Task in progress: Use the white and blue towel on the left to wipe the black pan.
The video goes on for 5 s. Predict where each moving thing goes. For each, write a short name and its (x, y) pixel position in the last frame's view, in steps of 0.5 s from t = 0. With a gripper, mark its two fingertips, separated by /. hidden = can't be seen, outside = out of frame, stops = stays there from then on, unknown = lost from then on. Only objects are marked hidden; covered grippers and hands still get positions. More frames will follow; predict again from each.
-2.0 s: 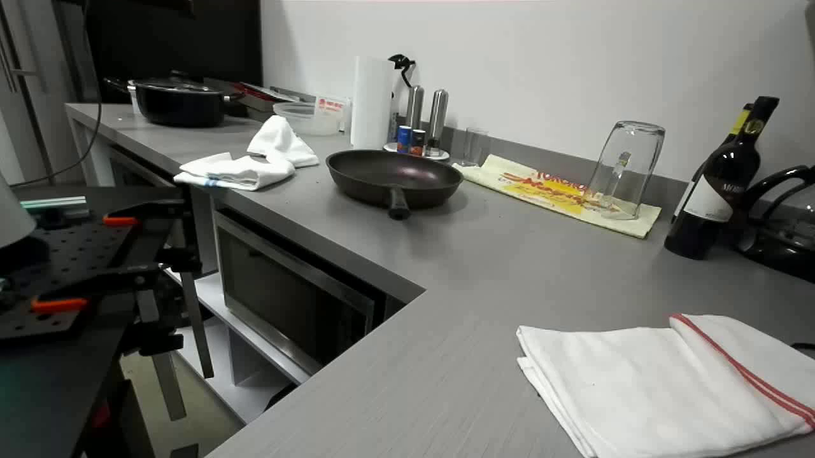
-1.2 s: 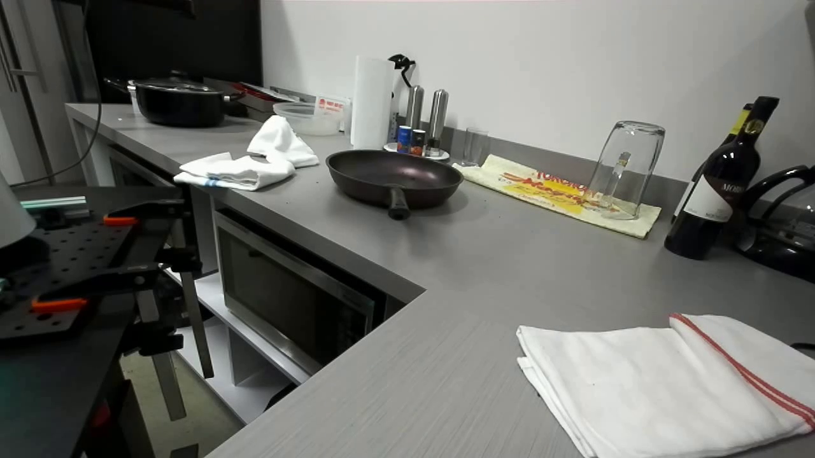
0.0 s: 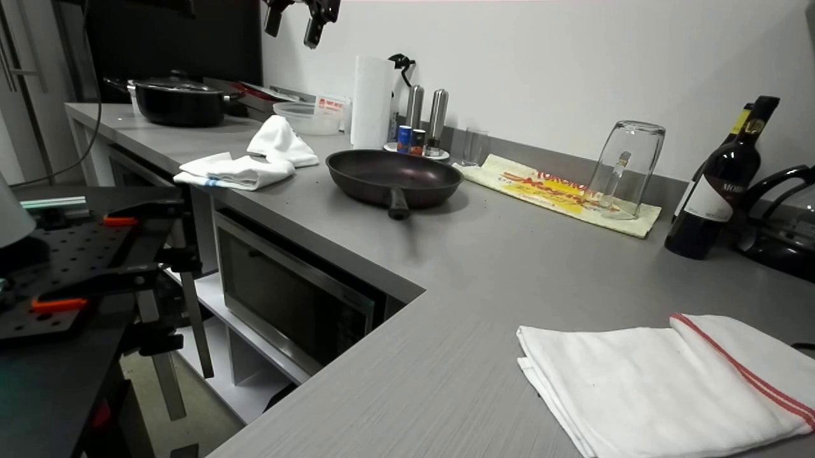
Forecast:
crumpled white and blue towel: (281, 144) (281, 144) (281, 144) (281, 144) (281, 144) (281, 145) (280, 146) (277, 143) (291, 138) (328, 131) (377, 134)
gripper: (310, 48)/(274, 38) (324, 77)/(284, 67) (320, 103)/(281, 90) (303, 121)/(267, 107) (299, 130)/(265, 115) (298, 142)/(266, 126) (289, 157)/(260, 141) (282, 152)/(270, 146) (297, 136)/(293, 134) (333, 127)/(329, 126) (383, 128)/(379, 126)

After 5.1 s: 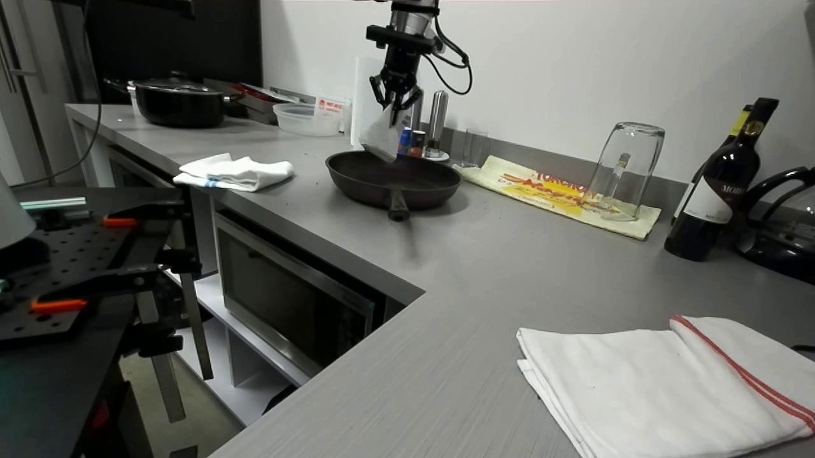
crumpled white and blue towel: (383, 135) (425, 135) (458, 144) (442, 167) (435, 178) (434, 182) (430, 181) (415, 175) (397, 166) (378, 158) (359, 150)
gripper: (390, 127)/(386, 126) (441, 121)/(437, 120) (474, 131)/(469, 131) (448, 163)/(444, 162) (442, 180)/(438, 179) (443, 196)/(439, 195) (436, 199)/(432, 198) (415, 188)/(411, 187) (385, 175)/(382, 174) (369, 165)/(366, 164) (369, 140)/(365, 138)

